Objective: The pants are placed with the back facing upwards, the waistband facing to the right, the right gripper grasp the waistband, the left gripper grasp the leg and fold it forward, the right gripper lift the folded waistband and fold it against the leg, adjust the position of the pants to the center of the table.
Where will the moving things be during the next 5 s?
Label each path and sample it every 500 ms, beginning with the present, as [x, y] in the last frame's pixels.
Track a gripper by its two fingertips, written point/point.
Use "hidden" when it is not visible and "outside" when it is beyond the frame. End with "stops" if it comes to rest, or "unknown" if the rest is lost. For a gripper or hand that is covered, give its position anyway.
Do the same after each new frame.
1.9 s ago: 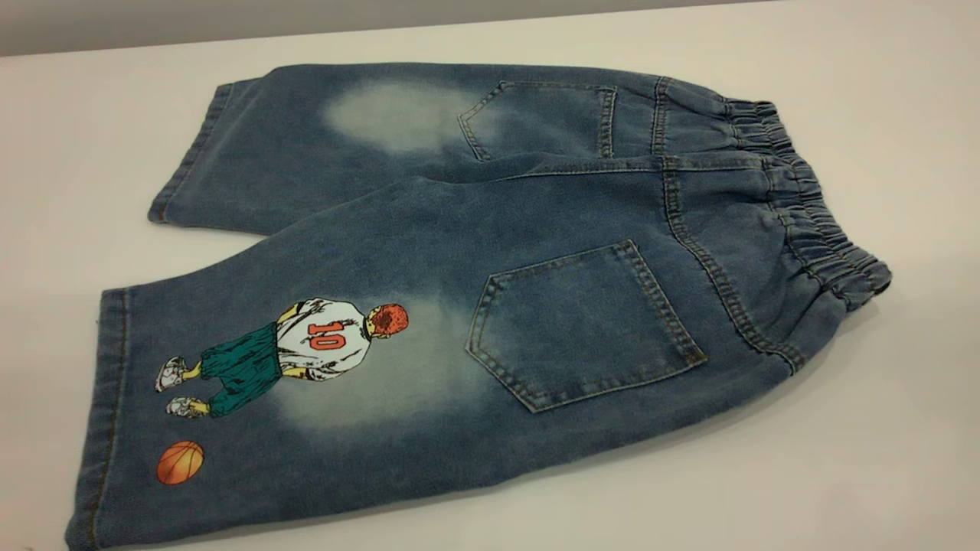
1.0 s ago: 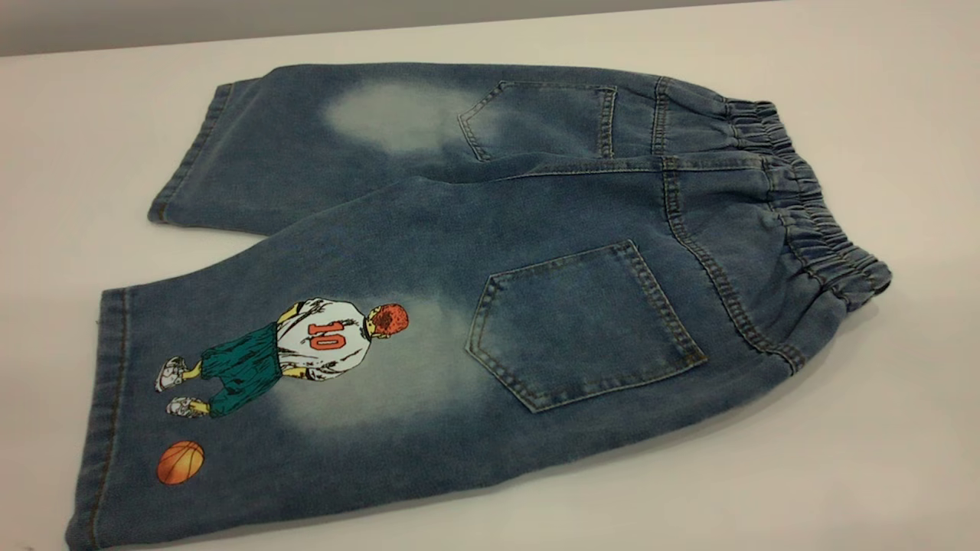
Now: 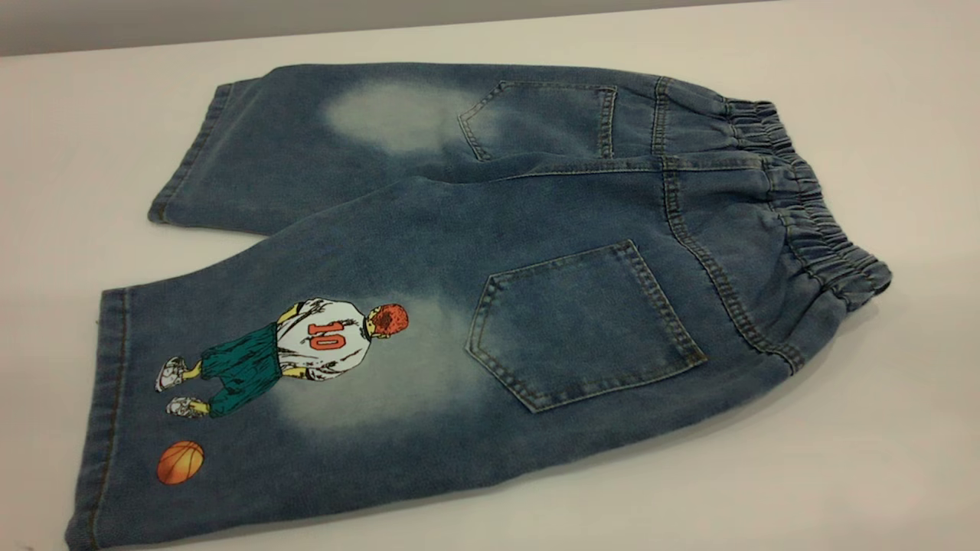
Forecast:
robot's right gripper: outside outside outside [782, 96]/[841, 132] [830, 113]/[863, 169] [851, 219]/[886, 271] [830, 258]/[864, 305] [812, 242]/[839, 287] [813, 254]/[832, 290] [823, 278]/[824, 280] [824, 281]/[826, 283]

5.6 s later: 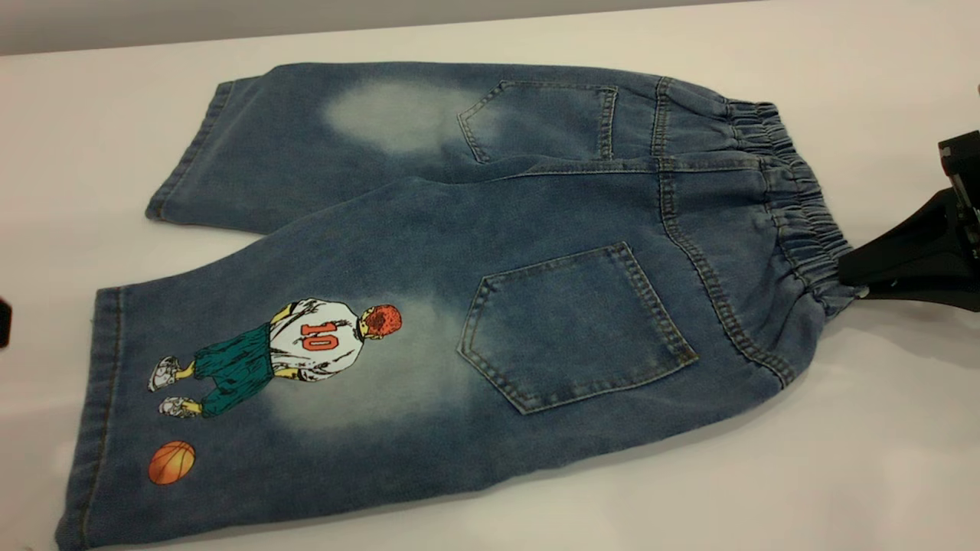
robot's left gripper: outside/[8, 365] outside/[49, 456] outside/[66, 512] outside/[84, 548] [51, 534]/[121, 513] [77, 531]/[145, 517] [89, 544]/[158, 529] outside/[149, 543] outside outside [109, 546]/[119, 545]

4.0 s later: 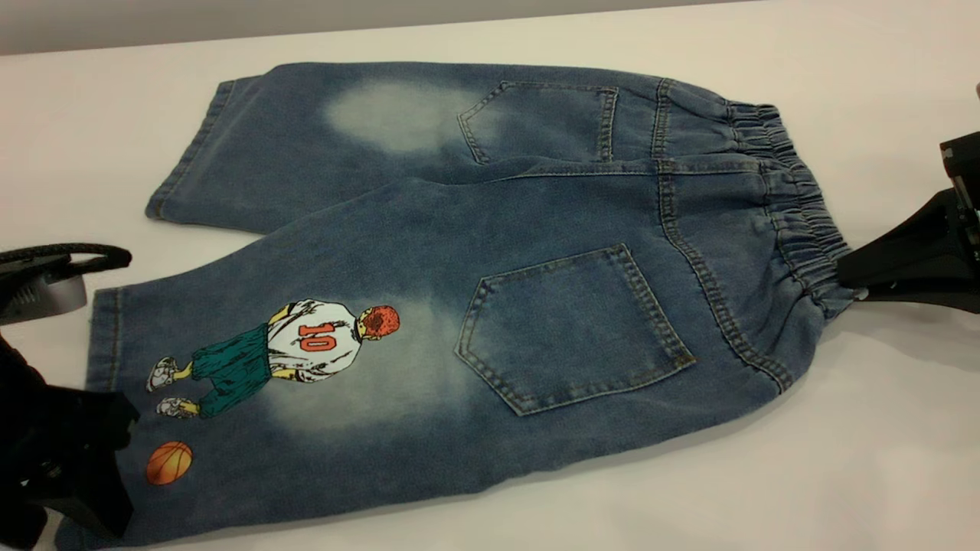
blue denim pants: [447, 288] [454, 282] [460, 276] [468, 263] [480, 211] [481, 166] [467, 135] [483, 114] [493, 101] [491, 97] [482, 102]
robot's left gripper: outside outside [109, 546]/[119, 545] [116, 423]/[125, 422] [121, 280]/[128, 278] [136, 136]/[144, 134] [181, 127]/[188, 125] [223, 31]/[230, 30] [245, 19]/[251, 18] [257, 27]/[263, 27] [252, 28]/[258, 28]
robot's right gripper: [824, 284]/[825, 287] [823, 283]/[825, 286] [823, 284]/[825, 286] [829, 253]/[830, 255] [858, 130]/[859, 132] [869, 54]/[870, 56] outside [828, 12]/[830, 14] [793, 35]/[794, 37] [797, 4]/[807, 17] outside/[824, 32]

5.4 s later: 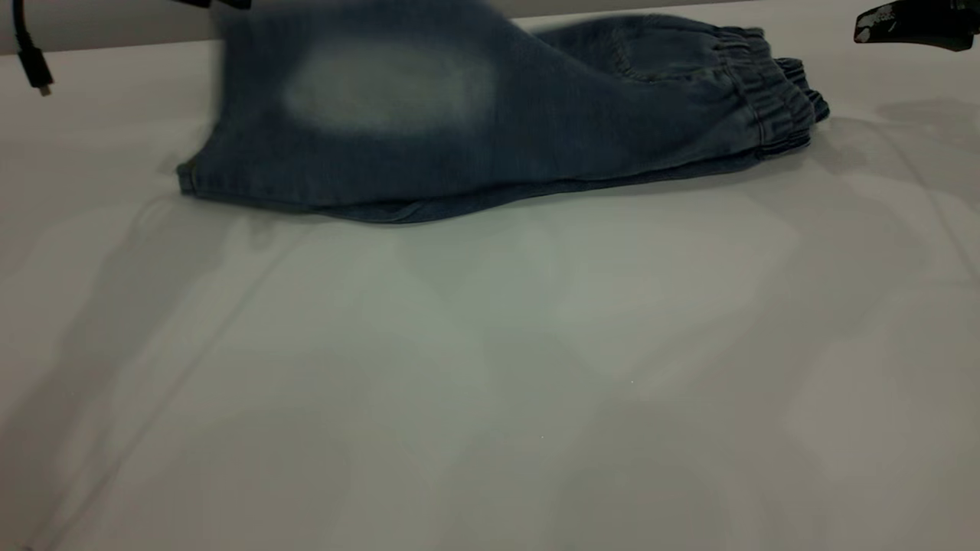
blue denim pants: [478, 107] [487, 116] [491, 119] [491, 119] [490, 119] [475, 119] [462, 118] [460, 119] [457, 119] [455, 120] [467, 122]
robot's left gripper: [225, 8]/[260, 10] outside/[267, 2] [223, 23]/[280, 25] [226, 28]/[282, 29] [226, 28]/[282, 29] [231, 35]/[287, 35] [239, 32]/[295, 32] [329, 20]/[375, 17] [371, 81]/[415, 91] [385, 126]/[427, 137] [395, 126]/[437, 137]
robot's right gripper: outside/[821, 32] [791, 33]/[823, 74] [766, 99]/[793, 141] [765, 82]/[791, 123] [756, 95]/[780, 136] [722, 102]/[744, 136] [734, 129]/[735, 131] [729, 125]/[730, 127] [727, 126]/[728, 128] [722, 86]/[723, 88] outside

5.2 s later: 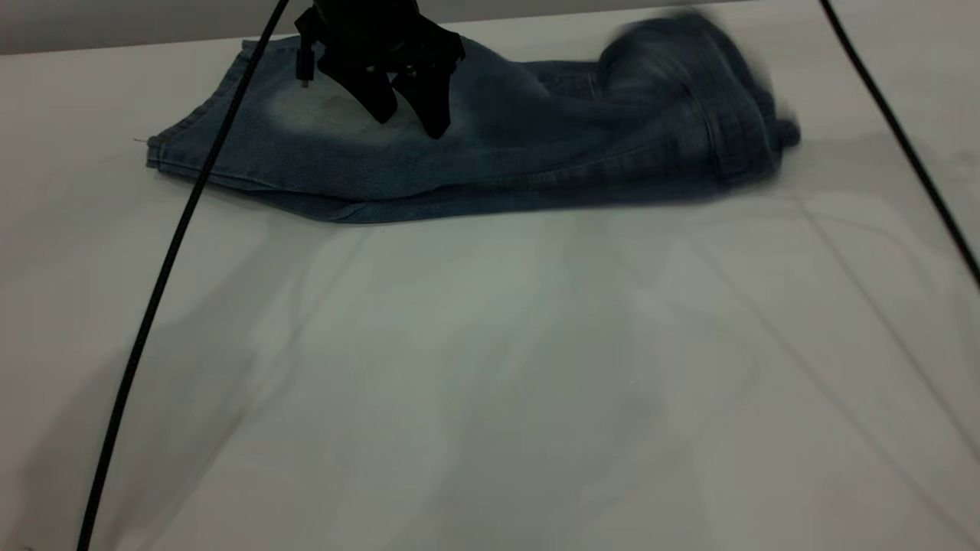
blue denim pants: [472, 122] [467, 127] [467, 127] [467, 127] [467, 127] [467, 127] [464, 127] [461, 127] [458, 127] [456, 127] [447, 117]
robot's right gripper: outside outside [794, 7]/[820, 55] [786, 101]/[813, 143] [754, 121]/[782, 160] [751, 121]/[780, 158] [732, 129]/[762, 162] [728, 123]/[761, 163] [694, 137]/[728, 171] [719, 164]/[721, 167] [722, 90]/[724, 93]

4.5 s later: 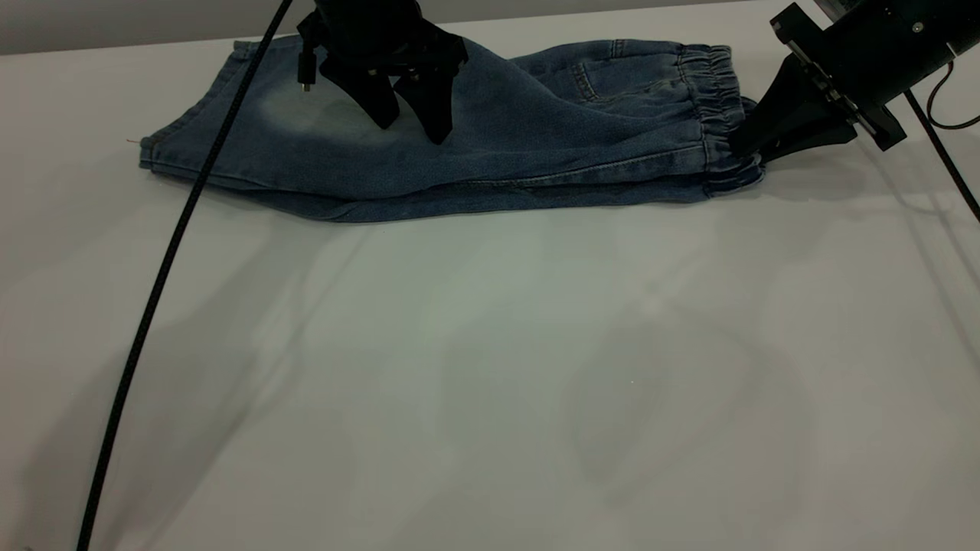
blue denim pants: [456, 127] [447, 117] [438, 107] [425, 105] [421, 104] [421, 104] [393, 93] [366, 95] [364, 96] [359, 104] [348, 113]
robot's left gripper: [397, 132]/[439, 144] [390, 132]/[432, 144] [391, 132]/[433, 144] [390, 126]/[433, 138] [287, 66]/[332, 85] [253, 114]/[296, 130] [266, 127]/[309, 141] [265, 130]/[309, 144] [255, 30]/[302, 44] outside outside
robot's right gripper: [719, 164]/[721, 167] [722, 96]/[725, 99] outside outside outside outside outside outside outside outside [259, 5]/[262, 8]

